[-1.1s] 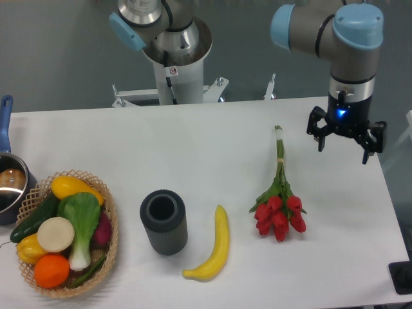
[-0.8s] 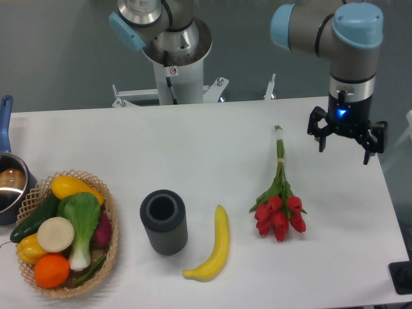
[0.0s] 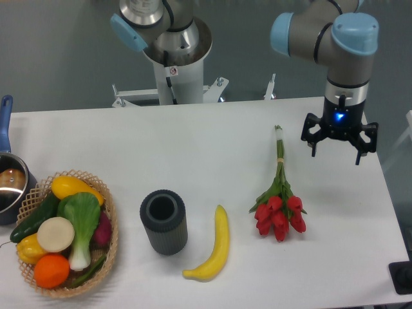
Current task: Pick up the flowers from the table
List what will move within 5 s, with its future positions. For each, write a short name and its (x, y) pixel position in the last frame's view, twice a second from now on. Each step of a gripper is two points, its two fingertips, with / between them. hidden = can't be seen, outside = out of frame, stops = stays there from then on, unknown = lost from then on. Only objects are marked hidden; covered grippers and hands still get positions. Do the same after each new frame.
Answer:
red tulip bouquet: (279, 197) (279, 197) (279, 197) (279, 197) (279, 197) (280, 197) (284, 197) (290, 200) (296, 201) (285, 183) (255, 161)
gripper: (356, 161)/(316, 154) (333, 162)/(297, 157) (311, 167)/(278, 161) (297, 180)/(266, 172) (299, 183)/(268, 174) (294, 184)/(272, 178) (291, 182)/(277, 178) (292, 177)/(283, 175) (302, 176)/(291, 173) (289, 173)/(275, 168) (255, 169)/(241, 162)

